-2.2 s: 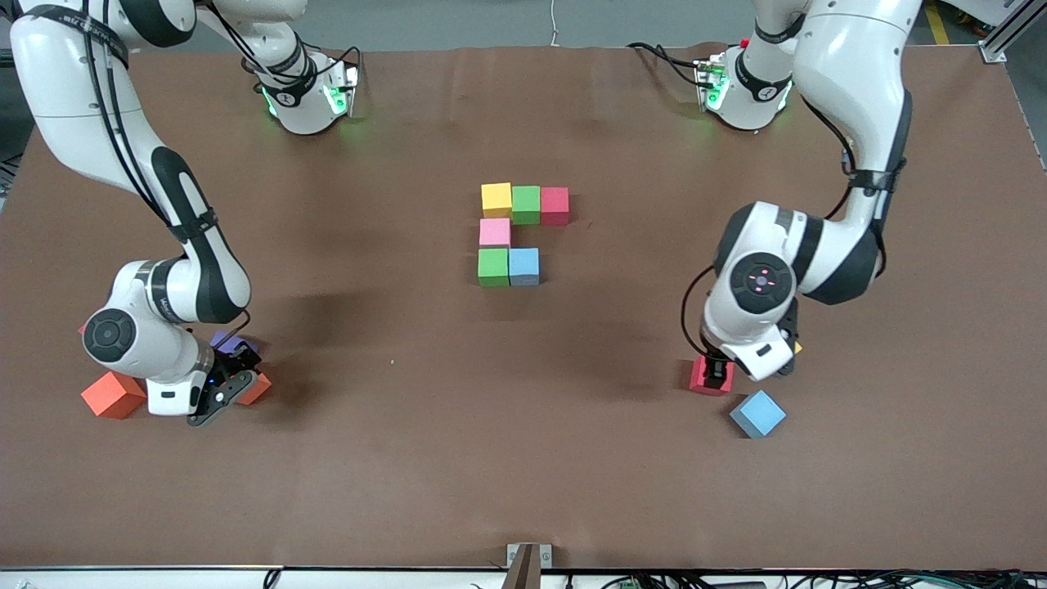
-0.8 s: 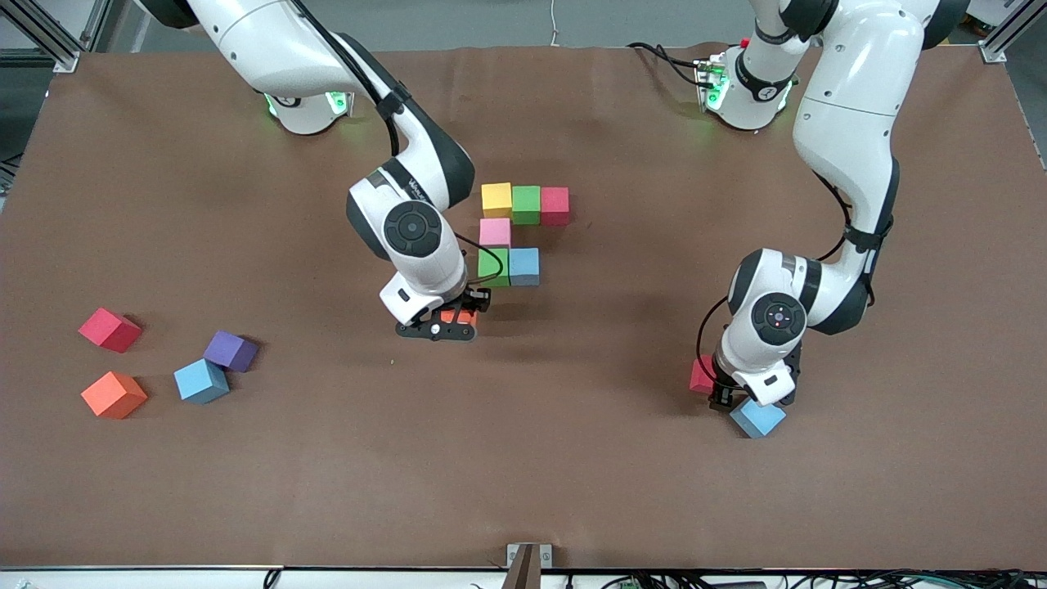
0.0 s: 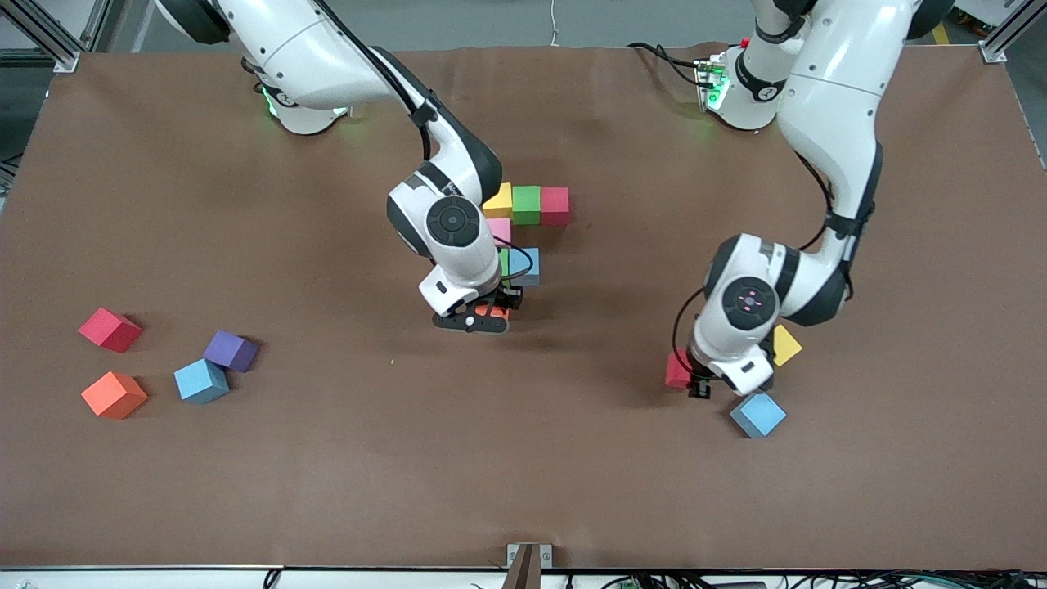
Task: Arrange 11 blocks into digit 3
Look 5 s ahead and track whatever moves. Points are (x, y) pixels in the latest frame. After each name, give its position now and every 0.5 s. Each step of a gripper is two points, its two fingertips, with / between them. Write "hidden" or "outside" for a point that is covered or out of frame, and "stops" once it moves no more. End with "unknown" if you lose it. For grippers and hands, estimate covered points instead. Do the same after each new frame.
red block: (685, 370) (631, 330) (607, 291) (589, 268) (573, 265) (564, 264) (559, 269) stops
robot's left gripper: (693, 388)/(695, 361) (640, 345)/(639, 319) (617, 302)/(614, 277) (597, 280)/(595, 257) (582, 278)/(581, 255) (571, 277)/(570, 255) (567, 284)/(566, 261) (564, 286)/(564, 263) (562, 284)/(562, 262) (561, 284)/(561, 261) (557, 288)/(558, 251)
robot's right gripper: (478, 308)/(503, 310) (478, 307)/(502, 308) (479, 305)/(503, 307) (477, 306)/(501, 307) (478, 304)/(502, 306) (481, 300)/(505, 302) (479, 299)/(504, 301) (471, 297)/(513, 299) (470, 297)/(513, 301) (389, 315)/(436, 328) (249, 350)/(293, 364)

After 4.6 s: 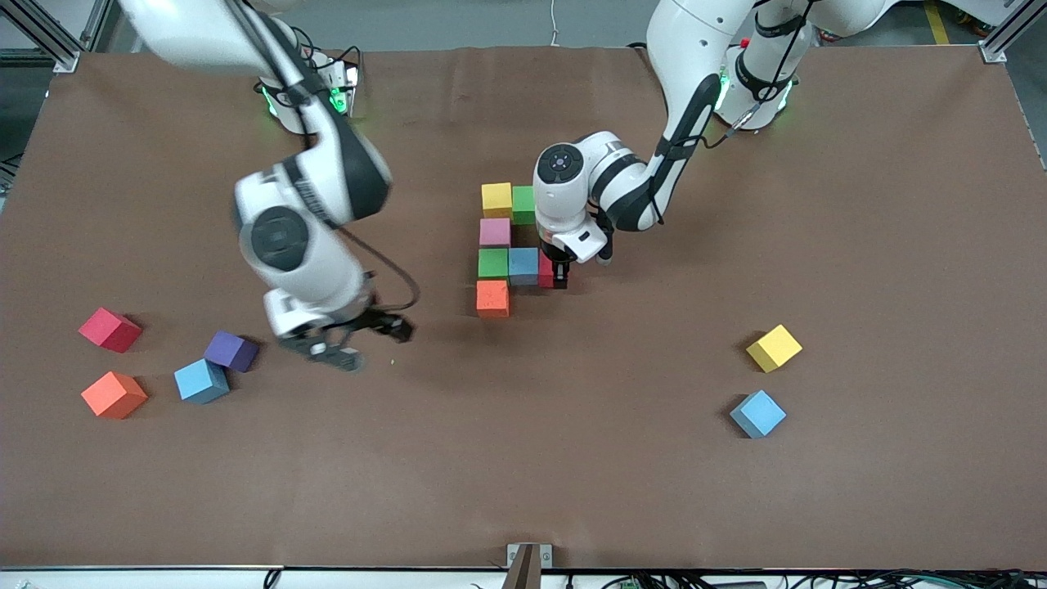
purple block: (232, 352) (232, 352) (232, 352) (232, 352) (232, 352) (232, 352) (234, 352) (270, 345) (356, 327) (445, 323) (481, 332)
yellow block: (774, 347) (774, 347) (774, 347) (774, 347) (774, 347) (774, 347) (773, 347) (768, 350) (756, 358) (704, 368) (649, 369)
robot's left gripper: (560, 285)/(561, 259) (556, 287)/(558, 250) (611, 318)/(613, 277) (706, 359)/(720, 318) (757, 362)/(787, 329) (778, 362)/(810, 334) (767, 368)/(798, 342) (766, 364)/(786, 346) (760, 374)/(777, 353) (710, 385)/(719, 359) (656, 386)/(659, 358)
robot's right gripper: (352, 322)/(398, 338) (241, 354)/(284, 367) (212, 349)/(251, 362) (201, 343)/(239, 355) (203, 344)/(241, 356) (201, 343)/(237, 355) (217, 347)/(248, 360) (233, 346)/(256, 352) (330, 326)/(357, 330) (442, 316)/(469, 318) (472, 333)/(498, 335)

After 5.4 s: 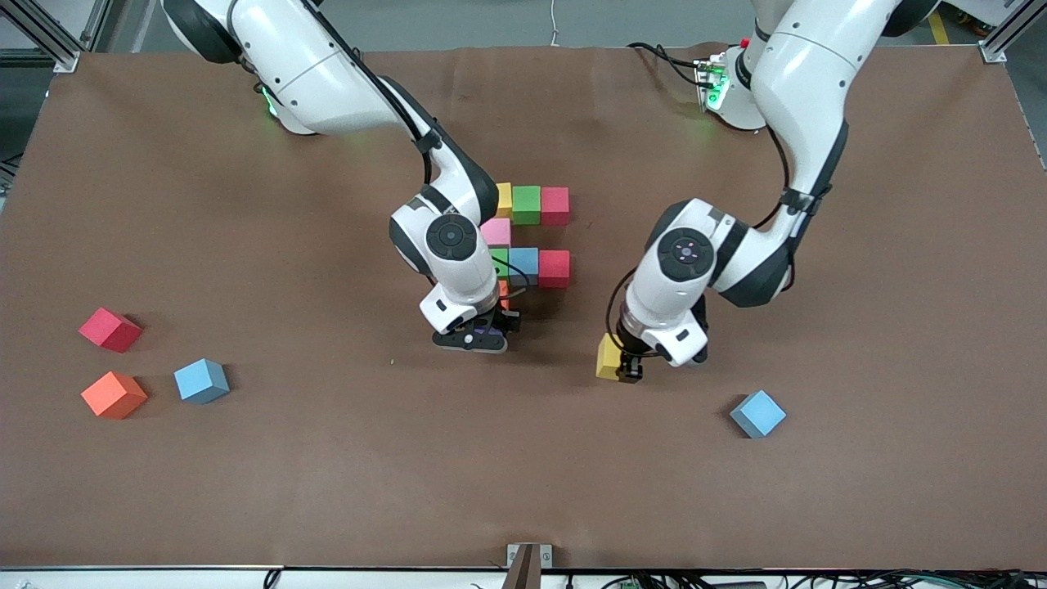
yellow block: (615, 358) (584, 357) (573, 351) (561, 345) (550, 339) (553, 340) (548, 344) (550, 345) (546, 344) (537, 339) (532, 337)
robot's left gripper: (622, 374)/(622, 345) (589, 371)/(588, 343) (573, 369)/(573, 341) (559, 359)/(560, 331) (553, 353)/(554, 327) (557, 354)/(557, 327) (553, 356)/(553, 329) (554, 358)/(554, 331) (551, 356)/(551, 329) (541, 352)/(541, 325) (531, 349)/(532, 323)
robot's right gripper: (478, 333)/(504, 335) (482, 331)/(507, 332) (484, 330)/(509, 331) (482, 331)/(507, 332) (480, 332)/(505, 333) (472, 329)/(513, 331) (469, 331)/(511, 334) (465, 333)/(508, 336) (412, 328)/(458, 337) (249, 331)/(301, 341) (127, 311)/(186, 317)

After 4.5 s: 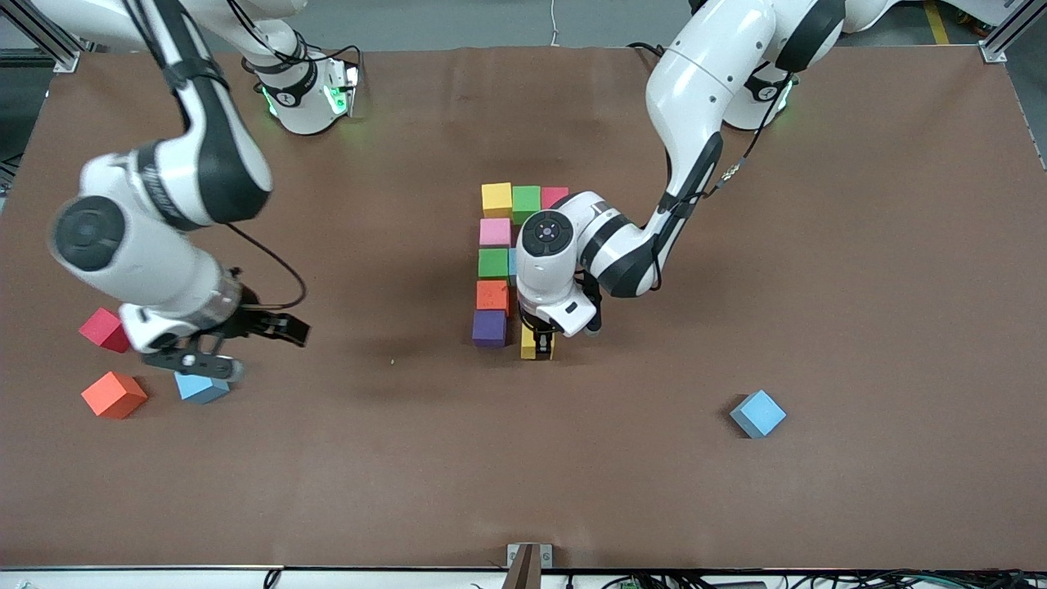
robot's left gripper: (541, 352)/(541, 325) (531, 349)/(532, 323) (529, 349)/(529, 324) (525, 347)/(526, 322) (523, 346)/(524, 318) (520, 349)/(522, 309) (602, 376)/(606, 330) (701, 405)/(716, 360) (756, 410)/(786, 376) (753, 426)/(784, 395) (752, 434)/(780, 404)
robot's right gripper: (249, 331)/(301, 341) (127, 311)/(186, 317) (97, 287)/(162, 286) (45, 256)/(116, 253) (39, 249)/(111, 244) (38, 237)/(109, 231) (31, 237)/(102, 232) (21, 231)/(94, 226) stops

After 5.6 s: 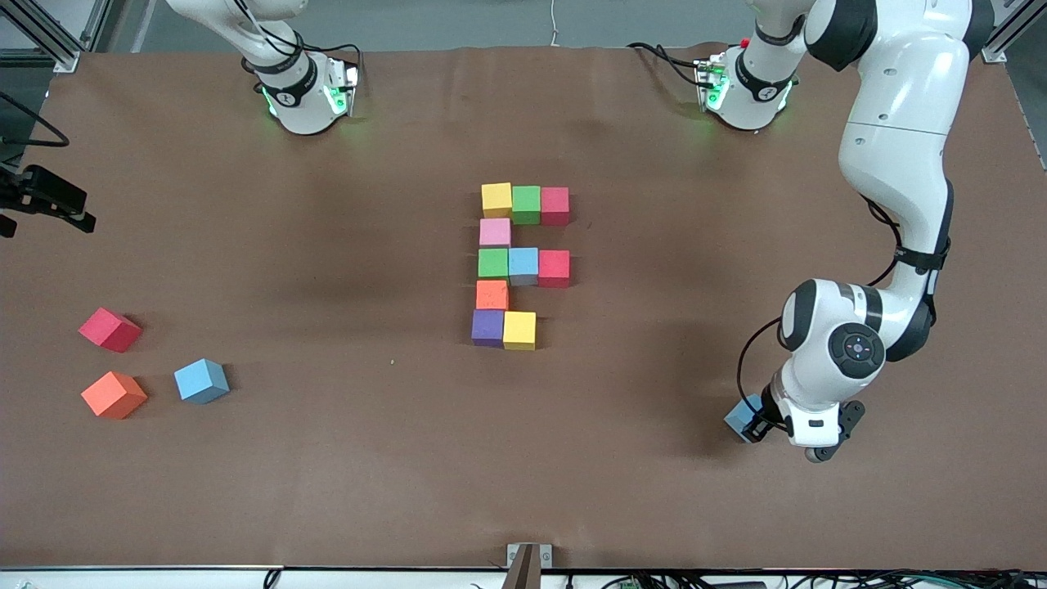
light blue block: (751, 417) (675, 395) (615, 363) (579, 339) (563, 329) (556, 328) stops
robot's left gripper: (750, 433)/(765, 414) (678, 415)/(685, 391) (617, 375)/(620, 350) (583, 351)/(582, 328) (568, 339)/(566, 316) (563, 339)/(562, 317) (560, 345)/(560, 322) (557, 343)/(557, 321) (546, 349)/(546, 310) (596, 379)/(592, 333) (754, 428)/(735, 373)

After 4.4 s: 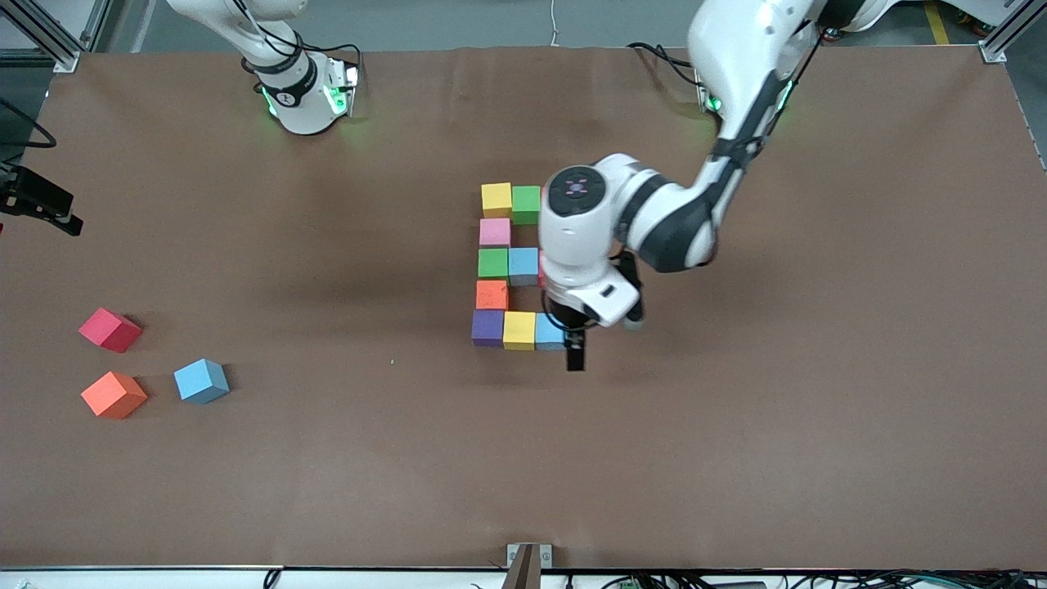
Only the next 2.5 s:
robot's left gripper: (573, 367)/(570, 322) (720, 422)/(704, 368) (844, 424)/(833, 366) (926, 327)/(952, 284) (952, 254)/(1010, 232) (939, 238)/(1007, 232)

